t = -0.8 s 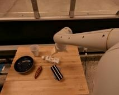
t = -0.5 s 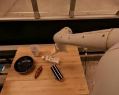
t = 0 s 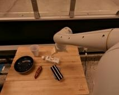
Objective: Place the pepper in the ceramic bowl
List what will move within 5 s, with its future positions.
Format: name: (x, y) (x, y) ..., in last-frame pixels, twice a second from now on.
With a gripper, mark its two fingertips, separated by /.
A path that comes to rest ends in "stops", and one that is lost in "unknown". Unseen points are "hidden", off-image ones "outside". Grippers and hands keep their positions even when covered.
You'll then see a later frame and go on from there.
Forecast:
red pepper: (38, 72) (38, 72) (38, 72) (38, 72) (38, 72) (38, 72) (38, 72) (38, 72) (38, 72) (38, 72) (36, 74)
robot's right gripper: (53, 55)/(65, 52) (53, 55)/(65, 52) (53, 55)/(65, 52) (51, 57)/(63, 53) (42, 63)/(55, 58) (34, 70)/(46, 62) (32, 71)/(45, 64) (31, 74)/(43, 67) (29, 79)/(41, 72) (31, 78)/(42, 72) (34, 77)/(38, 74)

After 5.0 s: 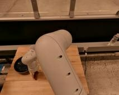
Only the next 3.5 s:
red pepper: (36, 74) (36, 72) (37, 70) (31, 67) (26, 64) (21, 61) (20, 61) (19, 60)
robot's right gripper: (34, 77)/(38, 74) (36, 75)/(37, 75) (36, 73)/(37, 73) (34, 70)/(34, 70) (27, 67)/(28, 66) (21, 64)/(22, 64) (18, 65)/(21, 63) (15, 67)/(23, 61)

